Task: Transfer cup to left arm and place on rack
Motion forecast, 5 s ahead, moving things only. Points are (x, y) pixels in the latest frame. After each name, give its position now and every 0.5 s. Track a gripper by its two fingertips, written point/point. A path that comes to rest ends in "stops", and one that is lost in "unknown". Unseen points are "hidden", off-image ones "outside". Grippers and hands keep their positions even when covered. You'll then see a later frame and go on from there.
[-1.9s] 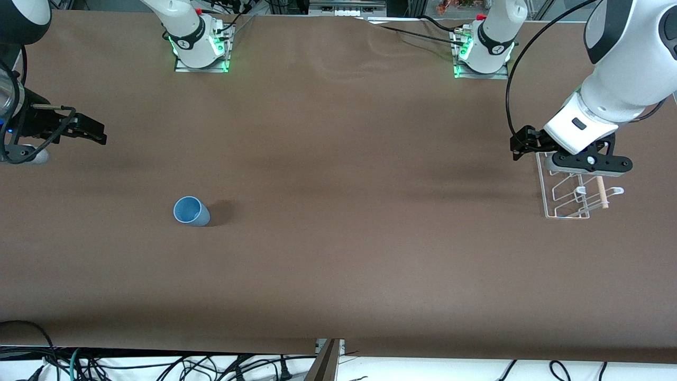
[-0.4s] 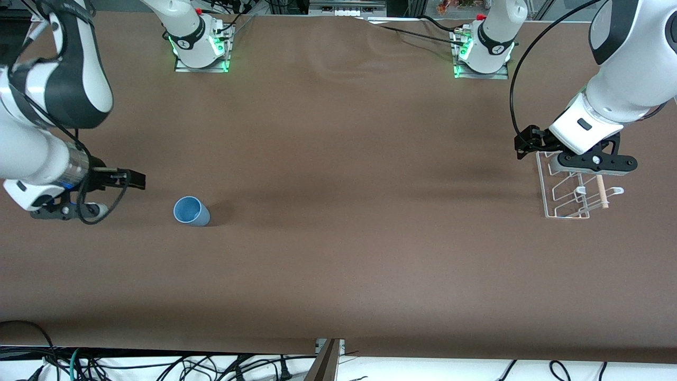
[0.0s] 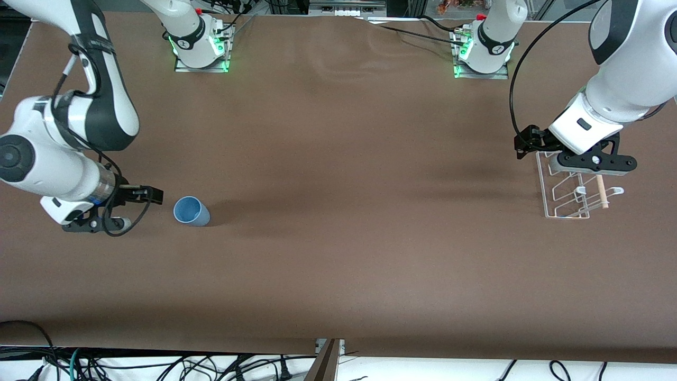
blue cup: (191, 212) (191, 212) (191, 212) (197, 212) (228, 215) (297, 200) (354, 182) (384, 174) (386, 172) (389, 171) (402, 172)
robot's left gripper: (519, 155)/(559, 159) (519, 153)/(560, 157) (518, 142)/(558, 146) (512, 144)/(550, 148) (489, 151)/(525, 158) (460, 158)/(487, 180) (447, 167)/(458, 201) (422, 161)/(423, 198) (394, 155)/(394, 192) (383, 160)/(384, 189) (395, 160)/(395, 189)
robot's right gripper: (125, 202)/(159, 201) (154, 213)/(183, 213) (164, 211)/(187, 211) (177, 211)/(179, 211) (206, 216)/(207, 216) (280, 199)/(281, 200) (338, 177)/(339, 178) (368, 168)/(369, 168) (372, 166)/(373, 167) stops

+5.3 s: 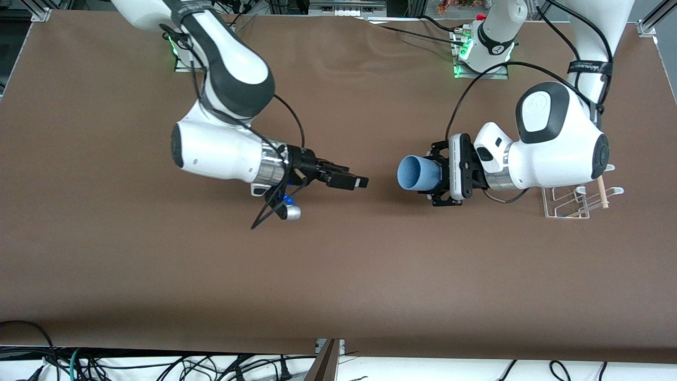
blue cup: (421, 174) (474, 168) (557, 153) (595, 166) (600, 172) (594, 174) (593, 178) (577, 187) hidden hidden hidden
robot's left gripper: (419, 162)/(420, 191) (479, 154)/(484, 181) (544, 141)/(558, 166) (595, 155)/(612, 178) (597, 165)/(611, 187) (590, 166)/(604, 187) (591, 170)/(604, 191) (589, 173)/(605, 198) (581, 175)/(609, 197) (544, 182)/(580, 198) (532, 174)/(573, 192)
robot's right gripper: (347, 172)/(365, 182) (266, 185)/(293, 192) (168, 197)/(200, 199) (107, 185)/(145, 184) (90, 166)/(131, 165) (74, 157)/(117, 155) (73, 156)/(116, 154) stops

